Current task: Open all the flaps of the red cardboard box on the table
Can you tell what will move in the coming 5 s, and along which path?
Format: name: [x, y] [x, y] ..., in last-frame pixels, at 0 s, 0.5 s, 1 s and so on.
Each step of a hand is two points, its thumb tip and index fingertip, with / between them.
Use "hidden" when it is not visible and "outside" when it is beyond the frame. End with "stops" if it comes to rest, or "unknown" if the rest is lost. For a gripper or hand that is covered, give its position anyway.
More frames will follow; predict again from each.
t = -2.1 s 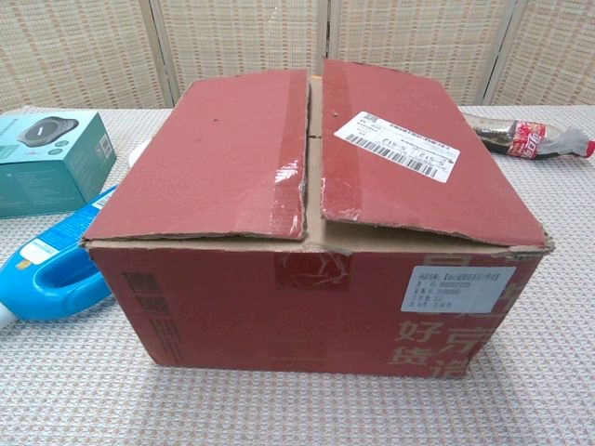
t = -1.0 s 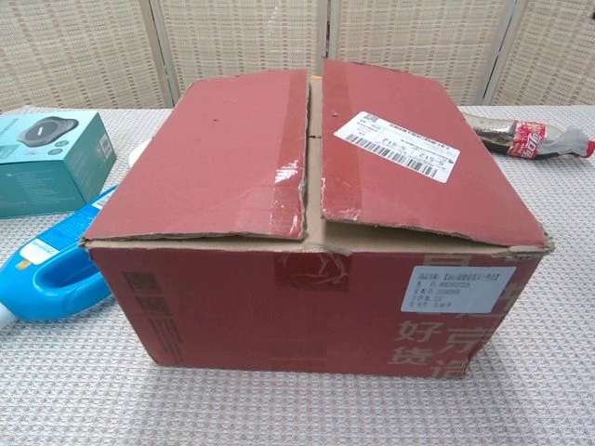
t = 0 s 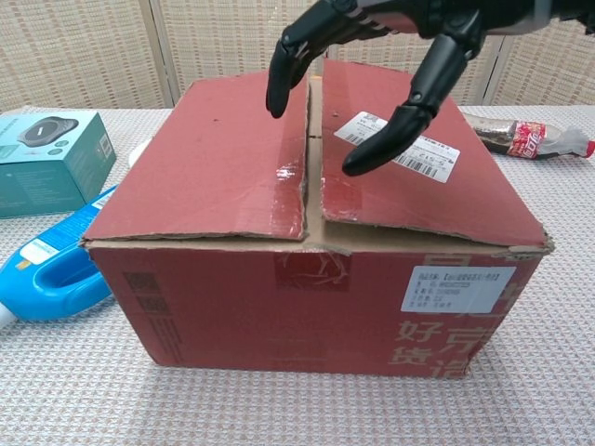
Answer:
red cardboard box: [315, 224] [315, 224] [315, 224] [325, 223] [330, 223] [330, 223] [330, 223] [330, 223] [330, 223] [325, 224] [315, 225]
left robot hand: outside outside outside outside [0, 82]/[20, 46] [68, 90]/[99, 61] [180, 103]/[232, 84] [280, 139]/[325, 123] [318, 171]/[351, 152] [309, 167]/[328, 154] [235, 85]/[260, 83]
right robot hand: [347, 168]/[276, 114] [325, 213]/[286, 172] [340, 217]/[315, 176] [427, 132]/[399, 98] outside outside outside outside outside outside outside

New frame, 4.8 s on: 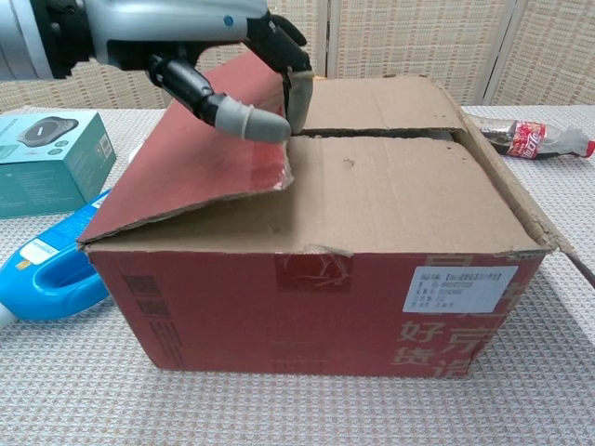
left robot hand: [286, 132]/[296, 130] [158, 14]/[206, 11] outside outside [35, 57]/[76, 22] [29, 76]/[73, 33] [23, 64]/[68, 20] [26, 66]/[73, 22] [25, 72]/[70, 29] [23, 72]/[68, 29] [16, 70]/[61, 30]
right robot hand: outside outside outside outside [476, 125]/[409, 16] [390, 139]/[336, 47] [377, 56]/[349, 0] outside outside [474, 72]/[412, 2] [460, 104]/[394, 41]

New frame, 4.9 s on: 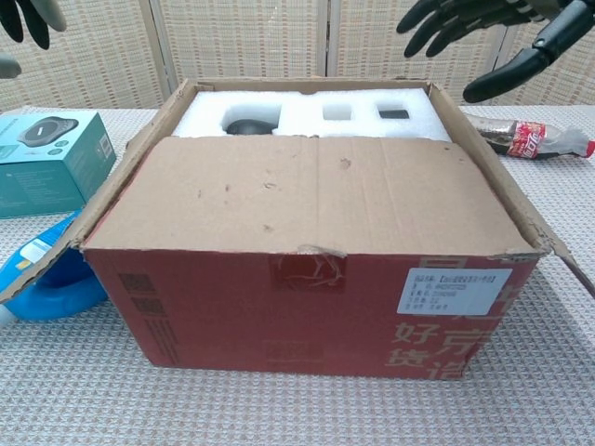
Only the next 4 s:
left robot hand: [18, 69]/[62, 29] [8, 73]/[54, 34] [3, 76]/[48, 38] [3, 72]/[50, 33] [4, 64]/[51, 26] outside [0, 45]/[41, 8] outside outside
right robot hand: [467, 96]/[400, 30] [435, 138]/[373, 87] [415, 157]/[357, 118] [418, 108]/[362, 65] [432, 46]/[377, 5] outside [544, 135]/[512, 45] [519, 80]/[494, 25] [500, 38]/[481, 11]

